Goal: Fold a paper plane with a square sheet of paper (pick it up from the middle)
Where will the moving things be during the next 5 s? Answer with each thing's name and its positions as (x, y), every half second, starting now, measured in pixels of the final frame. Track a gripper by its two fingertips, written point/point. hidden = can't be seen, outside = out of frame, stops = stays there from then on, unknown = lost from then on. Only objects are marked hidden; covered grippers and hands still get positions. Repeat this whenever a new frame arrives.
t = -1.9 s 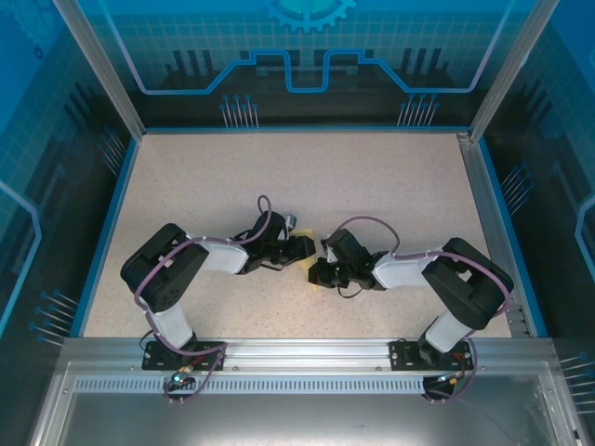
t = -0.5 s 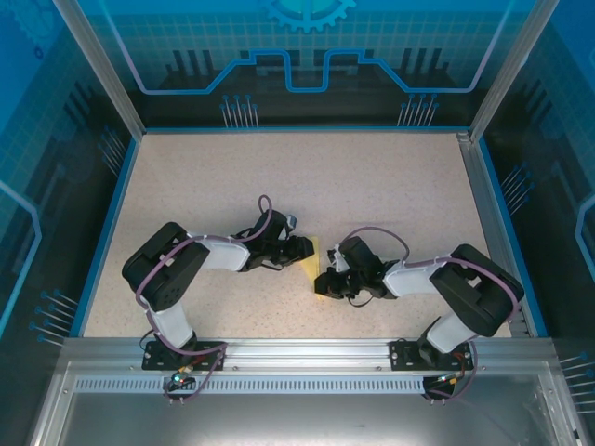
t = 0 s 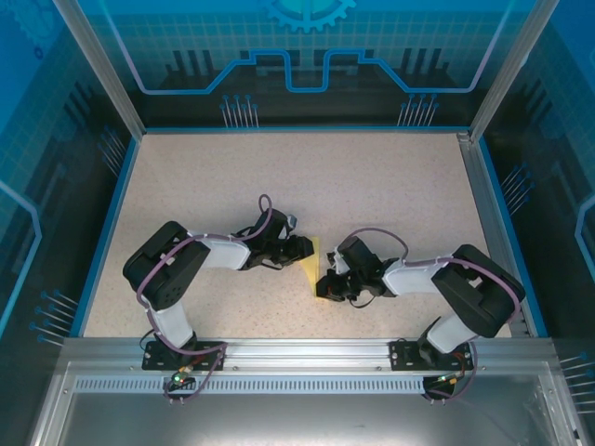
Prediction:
robot's left gripper: (305, 256)/(313, 253) (305, 256)/(313, 252) (305, 256)/(313, 252) (304, 253)/(316, 249) (306, 251)/(317, 248) (304, 253)/(315, 249) (299, 242)/(310, 239) (294, 231)/(306, 228) (306, 230)/(314, 228) (304, 253)/(312, 251) (305, 252)/(312, 250)
robot's right gripper: (316, 294)/(317, 295) (307, 277)/(309, 277) (310, 282)/(311, 282) (311, 282)/(311, 282) (311, 282)/(311, 282) (311, 283)/(311, 283) (311, 283)/(311, 283) (311, 283)/(311, 283) (310, 282)/(311, 282) (312, 283)/(312, 283) (306, 273)/(307, 274)

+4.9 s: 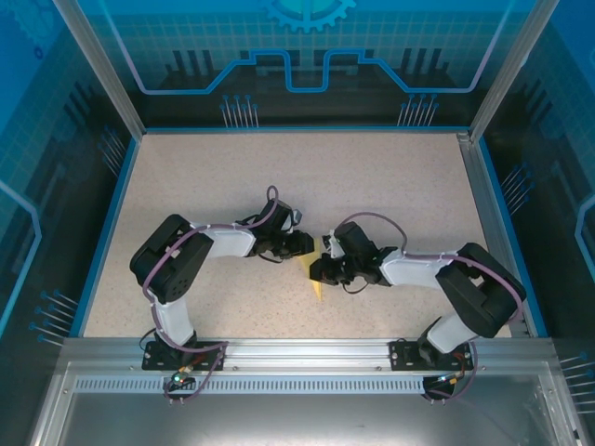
robot's right gripper: (309, 276)/(310, 276) (307, 277)/(308, 278) (310, 283)/(312, 284) (317, 295)/(319, 296) (328, 305)/(331, 306) (308, 285)/(310, 285) (313, 296)/(316, 296) (314, 290)/(317, 290) (308, 282)/(311, 283) stops

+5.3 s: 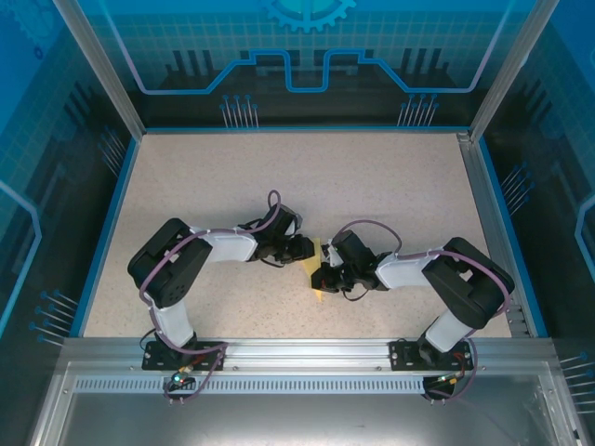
robot's left gripper: (305, 255)/(311, 253) (301, 245)/(309, 243) (298, 239)/(306, 237) (289, 221)/(300, 218) (306, 245)/(314, 243) (304, 249)/(312, 247) (304, 249)/(312, 247) (304, 249)/(312, 247) (304, 249)/(315, 246) (305, 243)/(317, 241) (304, 243)/(317, 241)
robot's right gripper: (312, 286)/(312, 286) (311, 286)/(311, 286) (310, 285)/(310, 285) (310, 285)/(310, 285) (310, 285)/(310, 285) (311, 287)/(311, 287) (306, 279)/(306, 279) (318, 296)/(319, 297) (340, 279)/(344, 280) stops

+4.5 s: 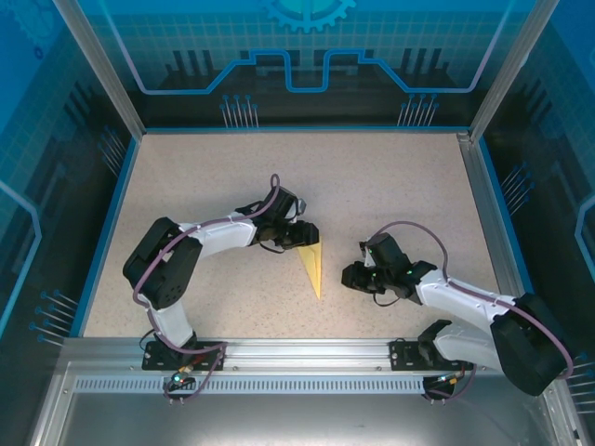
robot's left gripper: (305, 243)/(317, 241) (305, 243)/(317, 241) (301, 245)/(314, 243) (300, 246)/(313, 243) (301, 246)/(318, 245) (295, 251)/(312, 250) (299, 254)/(304, 254) (296, 255)/(297, 255) stops
robot's right gripper: (343, 279)/(348, 280) (341, 280)/(346, 282) (335, 265)/(340, 267) (336, 269)/(341, 271) (351, 262)/(359, 266) (344, 265)/(355, 270) (335, 273)/(346, 276) (322, 268)/(334, 272) (311, 269)/(321, 272) (308, 268)/(318, 270) (307, 272)/(315, 272)

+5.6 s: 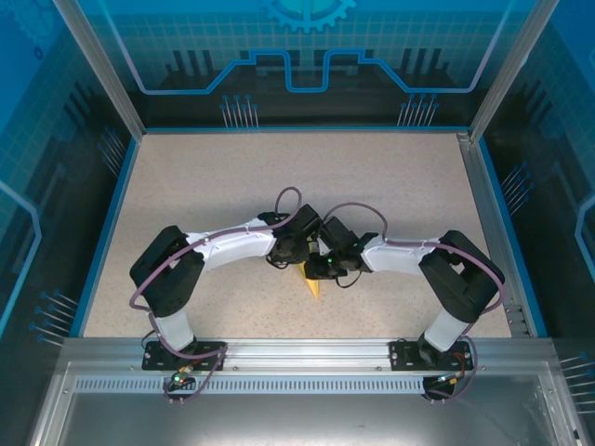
yellow folded paper: (307, 260) (306, 259) (307, 246) stops
robot's left gripper: (292, 257)/(294, 257) (285, 254)/(293, 253) (255, 256)/(267, 253) (253, 257)/(265, 253) (254, 258)/(265, 254) (254, 258)/(266, 254) (254, 258)/(266, 255) (254, 256)/(267, 253) (251, 253)/(266, 249) (212, 234)/(245, 227) (181, 225)/(216, 218)
robot's right gripper: (308, 274)/(313, 273) (310, 272)/(312, 272) (312, 258)/(315, 257) (313, 262)/(317, 262) (313, 263)/(316, 263) (311, 259)/(315, 259) (310, 261)/(315, 260) (304, 251)/(314, 251) (320, 240)/(337, 239) (383, 221)/(420, 220) (393, 226)/(428, 224)

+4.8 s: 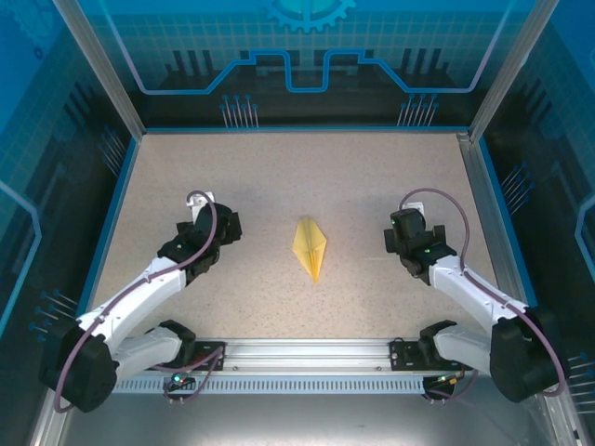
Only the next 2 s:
robot's left gripper: (193, 224)/(228, 217) (183, 221)/(217, 216) (190, 211)/(221, 209) stops
robot's right gripper: (398, 234)/(432, 232) (386, 218)/(419, 214) (380, 214)/(412, 207) (384, 209)/(415, 204) (384, 209)/(415, 204)

